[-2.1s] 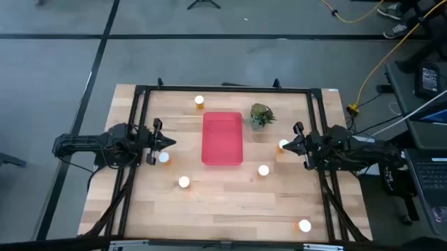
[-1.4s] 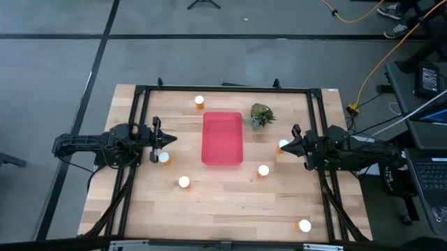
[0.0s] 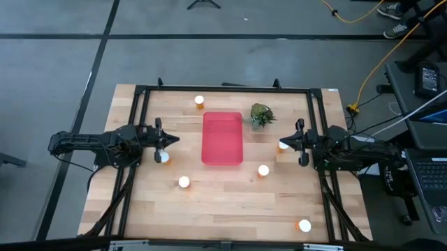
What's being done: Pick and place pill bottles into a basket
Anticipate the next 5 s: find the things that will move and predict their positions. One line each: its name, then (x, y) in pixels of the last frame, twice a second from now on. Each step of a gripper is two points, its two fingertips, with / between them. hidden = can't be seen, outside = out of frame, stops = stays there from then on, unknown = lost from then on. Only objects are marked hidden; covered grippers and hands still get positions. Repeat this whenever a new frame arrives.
robot's left gripper: (180, 139)/(180, 140) (179, 134)/(180, 138) (179, 130)/(180, 138) (178, 122)/(181, 129) (178, 108)/(183, 114) (179, 108)/(184, 115) (180, 109)/(186, 119) (181, 112)/(187, 121) (180, 110)/(187, 120) (183, 108)/(190, 117) (188, 103)/(194, 113)
robot's right gripper: (281, 140)/(281, 140) (283, 132)/(283, 130) (281, 136)/(282, 128) (282, 129)/(284, 123) (280, 122)/(283, 115) stops

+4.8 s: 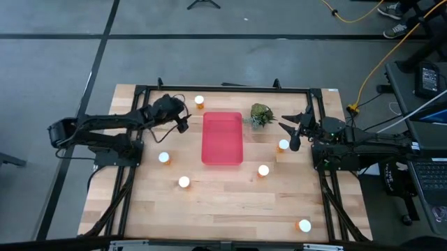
robot's left gripper: (185, 105)/(191, 115) (188, 103)/(194, 113) (195, 99)/(200, 108) (196, 99)/(201, 108) (197, 97)/(202, 107) stops

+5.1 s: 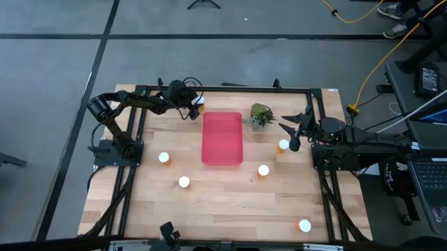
orange pill bottle with white cap: (200, 102) (198, 100) (195, 101) (204, 114) (211, 116) (216, 117) (216, 121) stops
robot's left gripper: (199, 98)/(203, 105) (197, 95)/(200, 102) (195, 96)/(197, 104) (204, 110)/(204, 119) (215, 111)/(215, 120) (217, 113)/(217, 121) (217, 116)/(217, 124) (216, 116)/(216, 124) (214, 115)/(216, 124) (214, 114)/(216, 124) (213, 111)/(214, 121)

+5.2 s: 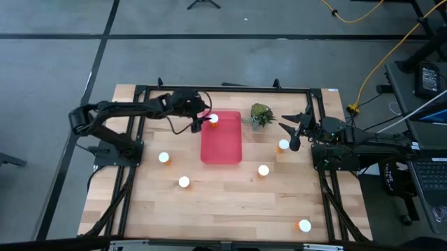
robot's left gripper: (210, 109)/(211, 119) (190, 112)/(191, 119) (184, 128)/(184, 130) stops
robot's right gripper: (279, 124)/(282, 117) (279, 124)/(282, 117) (279, 125)/(282, 118) (279, 125)/(282, 118) (283, 131)/(285, 125) (277, 142)/(278, 135) (284, 145)/(285, 144) (295, 153)/(295, 153) (290, 157)/(293, 154) (287, 161)/(295, 153) (286, 159)/(296, 151)

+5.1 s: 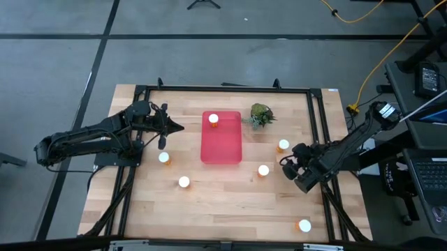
orange pill bottle with white cap: (283, 146) (283, 146) (283, 146) (283, 146) (283, 146) (282, 146) (282, 146) (282, 146) (278, 147) (270, 147) (260, 140)
robot's right gripper: (286, 159)/(296, 152) (282, 161)/(291, 153) (281, 158)/(290, 150) (280, 155)/(290, 148) (279, 152)/(287, 145) (278, 150)/(287, 143) (277, 149)/(286, 142) (278, 148)/(285, 143) (275, 149)/(281, 143) (266, 150)/(272, 142) (256, 144)/(261, 135)

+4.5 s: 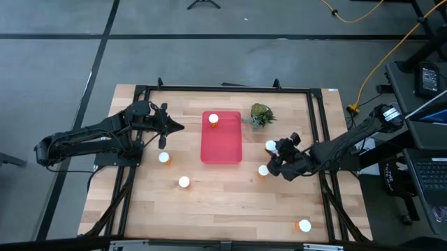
orange pill bottle with white cap: (270, 147) (260, 140) (248, 135) (241, 128) (233, 119) (229, 118) stops
robot's right gripper: (266, 150)/(272, 142) (256, 144)/(261, 135) (246, 140)/(248, 129) (240, 133)/(241, 123) (233, 122)/(233, 112) (228, 122)/(228, 114) stops

